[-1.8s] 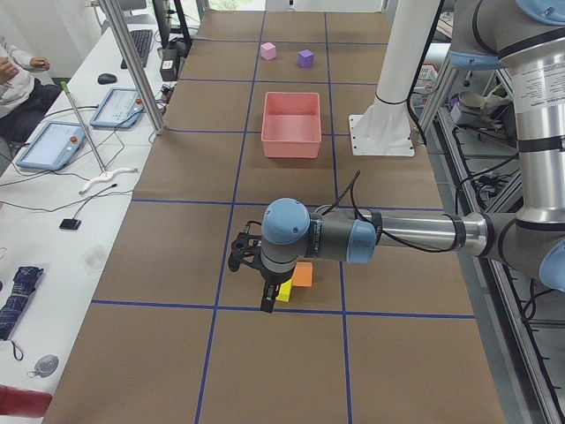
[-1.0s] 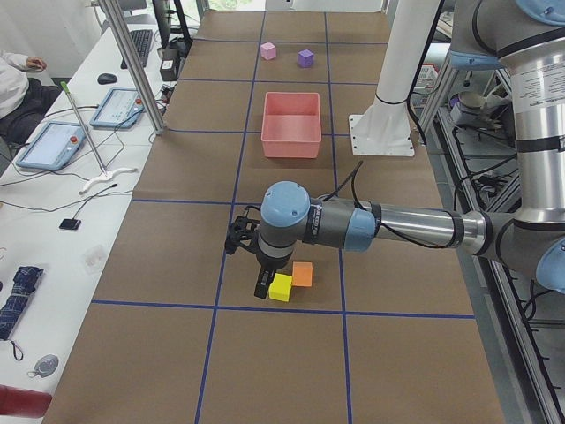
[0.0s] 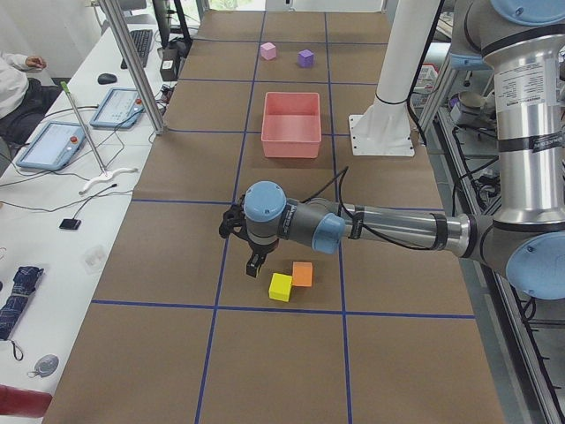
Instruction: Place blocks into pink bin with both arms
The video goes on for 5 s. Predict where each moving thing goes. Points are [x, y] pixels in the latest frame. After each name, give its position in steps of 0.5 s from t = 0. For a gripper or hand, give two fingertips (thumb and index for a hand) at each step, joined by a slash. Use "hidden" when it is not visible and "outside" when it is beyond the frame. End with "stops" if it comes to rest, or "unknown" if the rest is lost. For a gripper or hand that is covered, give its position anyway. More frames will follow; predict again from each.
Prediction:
yellow block: [281, 287] [281, 287] [281, 287] [281, 287] [282, 286] [282, 242] [282, 193] [282, 145] [302, 111] [302, 115] [299, 119]
robot's left gripper: [256, 271]/[270, 244] [266, 292]/[277, 266] [270, 298]/[279, 273] [274, 299]/[283, 275] [275, 295]/[282, 277] [268, 262]/[274, 247] [259, 198]/[263, 184] [276, 150]/[278, 137] [302, 116]/[302, 104] [307, 113]/[308, 98] [307, 115]/[308, 99]
robot's right gripper: [290, 5]/outside [290, 5]/outside [291, 5]/outside [291, 6]/outside [292, 6]/outside [292, 6]/[290, 0] [291, 6]/[290, 0] [288, 8]/[288, 2] [285, 13]/[285, 7] [280, 24]/[278, 17] [276, 40]/[271, 33]

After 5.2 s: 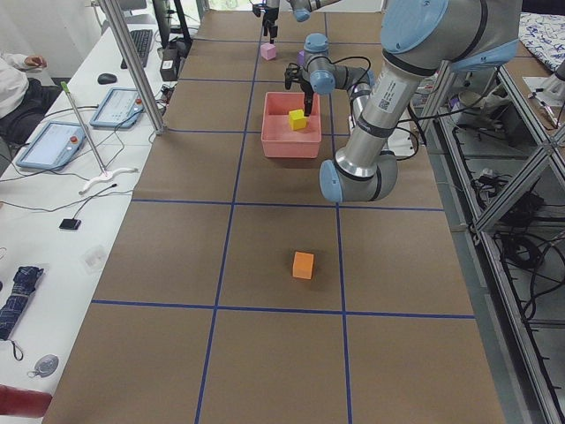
pink block: [268, 51] [268, 51] [267, 52] [268, 57] [272, 64] [275, 71] [284, 83] [294, 102] [298, 119] [302, 132] [305, 142]
robot's left gripper: [307, 116]/[307, 100] [306, 117]/[307, 101] [306, 117]/[307, 101] [302, 122]/[306, 106] [287, 150]/[295, 135] [262, 182]/[276, 166] [246, 222]/[264, 204] [244, 267]/[263, 247] [247, 280]/[265, 258] [256, 276]/[268, 251] [279, 279]/[287, 254]
robot's right gripper: [274, 44]/[268, 37] [275, 52]/[269, 44] [272, 56]/[268, 50] [267, 54]/[265, 49] [270, 56]/[270, 51] [274, 72]/[276, 67] [281, 83]/[285, 78] [291, 101]/[296, 95] [291, 108]/[299, 99] [286, 91]/[292, 81] [279, 71]/[282, 61]

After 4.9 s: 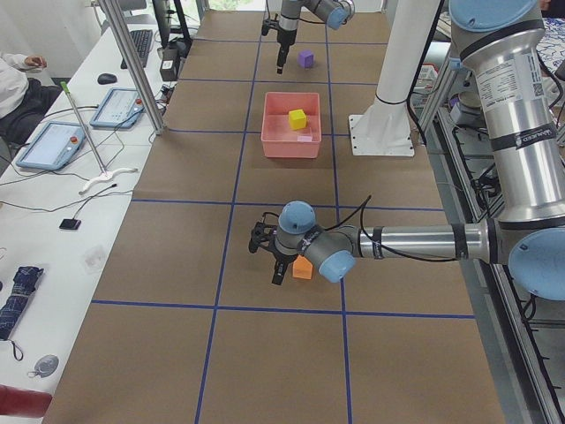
orange block: [303, 265] [303, 265] [303, 265] [303, 260] [303, 240] [300, 211] [295, 178] [290, 145] [287, 131] stops
robot's left gripper: [276, 279]/[283, 254] [290, 277]/[296, 252] [298, 273]/[304, 249] [298, 273]/[303, 257] [298, 242]/[302, 228] [285, 174]/[287, 160] [284, 122]/[285, 109] [290, 110]/[290, 94] stops
robot's right gripper: [280, 74]/[284, 64] [275, 58]/[277, 48] [272, 42]/[271, 32] [274, 31]/[272, 23] [280, 24]/[276, 16] [281, 28]/[278, 21] [280, 31]/[279, 24] [282, 37]/[280, 30] [297, 46]/[293, 39] [306, 52]/[301, 45] [309, 56]/[304, 49]

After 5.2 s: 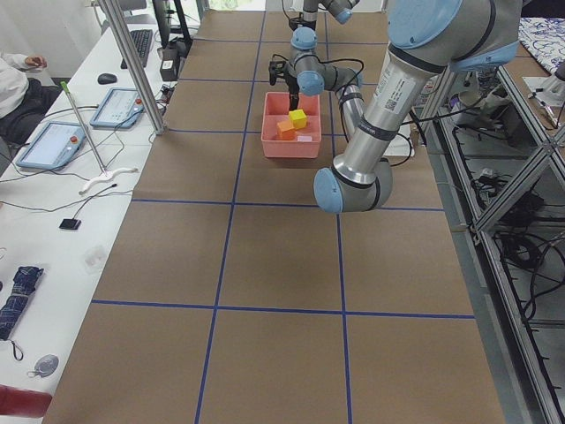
purple block: hidden hidden hidden hidden hidden [282, 63] [282, 79] [281, 99] [280, 111] stops
robot's left gripper: [291, 110]/[291, 92] [292, 110]/[291, 92] [291, 116]/[292, 98] [278, 141]/[286, 125] [246, 179]/[262, 164] [226, 235]/[245, 214] [224, 261]/[245, 237] [236, 284]/[253, 258] [238, 314]/[252, 282] [245, 318]/[254, 285] [243, 316]/[253, 283]
robot's right gripper: [310, 57]/[305, 50] [312, 61]/[307, 53] [311, 63]/[307, 58] [304, 64]/[302, 60] [291, 64]/[291, 60] [285, 69]/[287, 64] [287, 86]/[291, 80] [282, 85]/[286, 76] [266, 60]/[268, 51] [259, 30]/[258, 22] [266, 6]/outside

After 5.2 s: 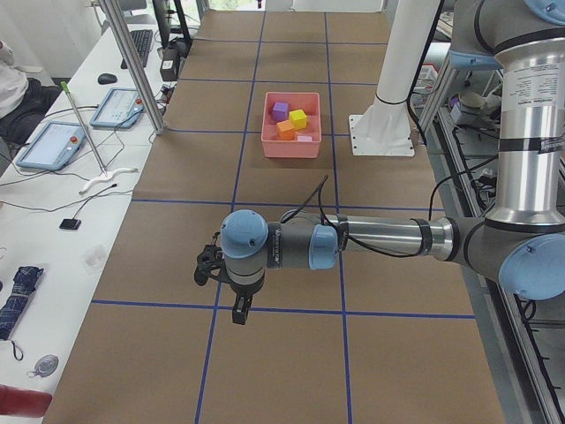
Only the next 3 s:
hand on the left: outside outside outside [11, 47]/[18, 50] [27, 49]/[33, 51] [37, 47]/[44, 47] [38, 39]/[45, 34]
robot's right gripper: [275, 2]/outside outside outside outside stops

